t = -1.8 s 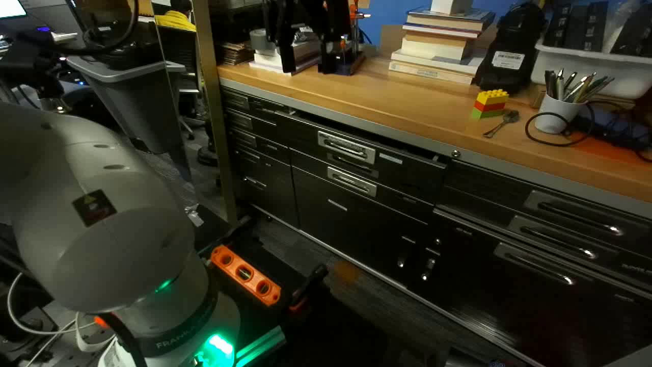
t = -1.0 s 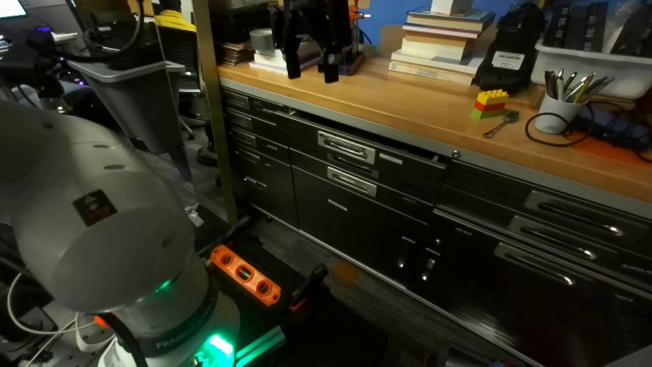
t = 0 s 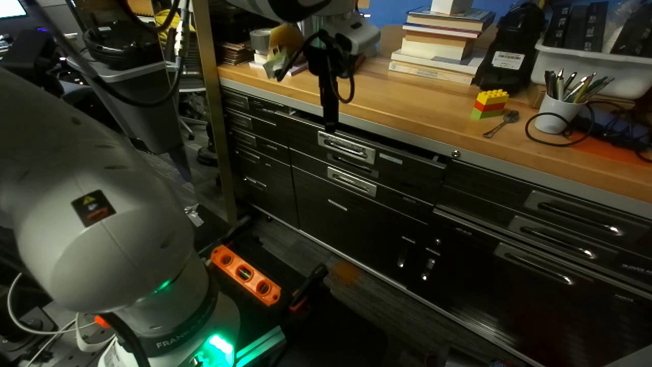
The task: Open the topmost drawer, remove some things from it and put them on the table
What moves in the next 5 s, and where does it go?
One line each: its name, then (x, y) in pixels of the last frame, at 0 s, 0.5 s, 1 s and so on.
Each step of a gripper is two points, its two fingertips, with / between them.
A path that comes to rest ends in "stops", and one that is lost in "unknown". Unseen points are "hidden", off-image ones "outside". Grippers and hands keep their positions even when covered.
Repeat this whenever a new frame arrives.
black drawer with silver handle: (357, 156) (357, 156) (357, 156) (357, 156) (357, 156) (357, 156) (354, 158) (348, 164) (339, 172) (331, 180) (326, 183)
gripper: (331, 131)/(327, 108) (344, 141)/(349, 114) (347, 152)/(354, 127) (350, 151)/(357, 127) (350, 156)/(358, 132) (349, 161)/(358, 138) (362, 172)/(370, 150) (370, 193)/(377, 173) (366, 213)/(375, 194) (360, 223)/(373, 204) (345, 180)/(349, 160)

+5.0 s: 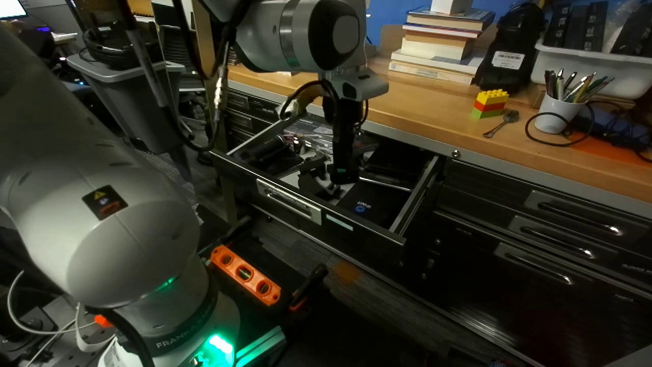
black plastic block: (343, 173) (343, 173) (343, 173) (343, 173) (344, 173) (346, 173) (347, 172) (347, 171) (345, 163) (336, 134) (328, 106)
gripper: (345, 180)/(349, 160) (318, 162)/(313, 141) (313, 167)/(299, 146) (328, 170)/(312, 150) (345, 177)/(330, 158) (354, 179)/(340, 161) (355, 182)/(340, 165) (352, 184)/(341, 172) (349, 182)/(340, 171) (324, 163)/(313, 153) (319, 123)/(306, 112)

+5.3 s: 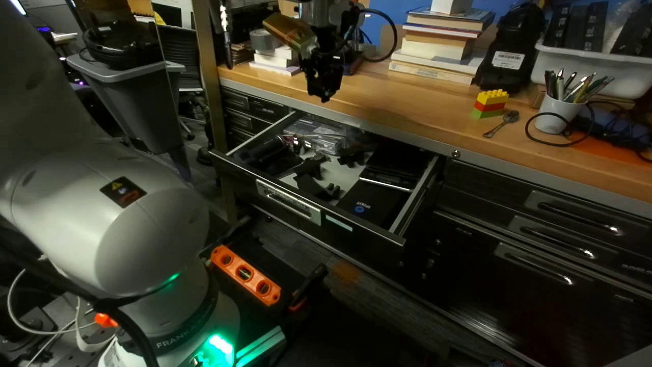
black plastic block: (323, 91) (321, 83) (319, 76) (323, 74) (326, 75) (329, 75) (328, 75) (327, 74) hidden hidden hidden
gripper: (326, 102)/(312, 92) (325, 90)/(313, 81) (322, 85)/(310, 79) (328, 84)/(316, 79) (333, 84)/(316, 78) (337, 80)/(318, 74) (343, 87)/(322, 80) (343, 124)/(324, 113) (331, 156)/(314, 141) (314, 169)/(299, 150) (313, 175)/(297, 156)

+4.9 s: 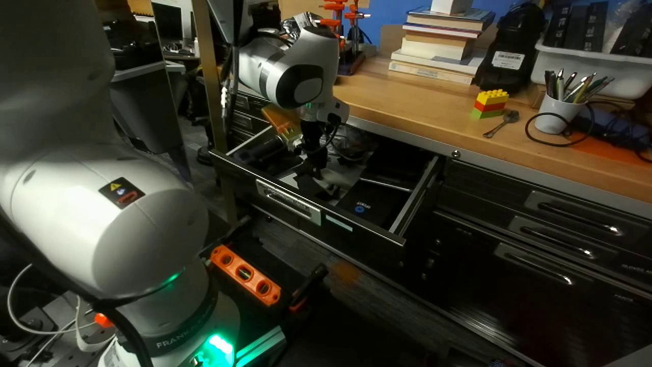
black angular bracket: (309, 168) (309, 168) (309, 170) (312, 170) (316, 158) (324, 123) (331, 91) (336, 86) (342, 82) (351, 81) (361, 82)
gripper: (313, 174)/(297, 156) (312, 179)/(297, 161) (311, 183)/(297, 166) (312, 180)/(306, 173) (319, 167)/(313, 160) (328, 129)/(321, 123) (337, 89)/(330, 84) (345, 81)/(338, 77) (348, 84)/(342, 80) (356, 80)/(349, 78) (372, 82)/(365, 80)

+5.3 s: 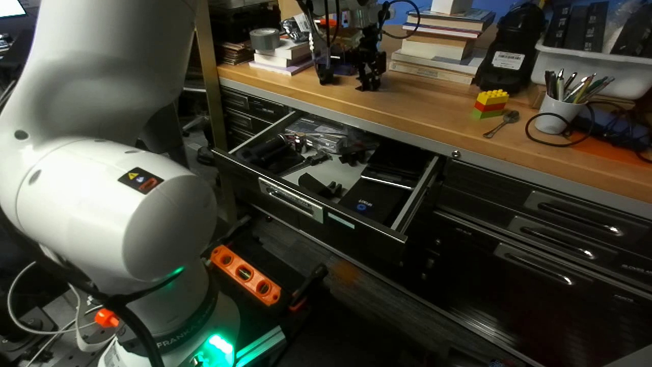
gripper: (378, 85)/(364, 81) (381, 85)/(363, 79) (376, 99)/(357, 92) (361, 137)/(343, 126) (353, 161)/(332, 148) (347, 174)/(325, 159) (343, 185)/(320, 170) (342, 190)/(319, 174) (341, 191)/(322, 178) (339, 189)/(331, 184) (338, 182)/(332, 176)

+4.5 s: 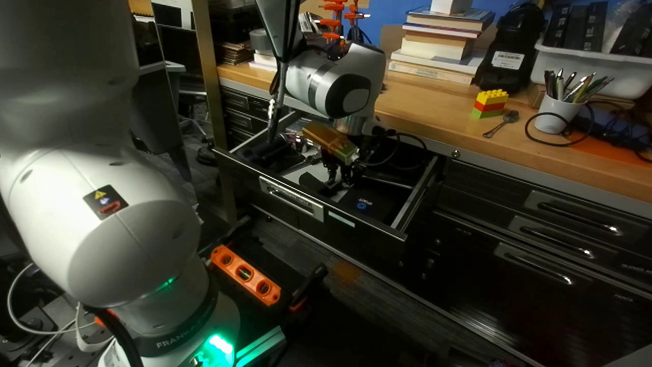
small black plastic clip: (337, 187) (333, 178) (337, 147) (359, 108) (386, 81) (411, 80) (426, 85) (435, 87) stops
gripper: (339, 189)/(331, 184) (338, 183)/(331, 178) (343, 152)/(337, 147) (363, 111)/(357, 106) (397, 80)/(391, 76) (424, 80)/(419, 75) (438, 81)/(434, 77) (443, 84)/(436, 77) (443, 86)/(431, 74) (421, 74)/(405, 64) (388, 64)/(366, 56)

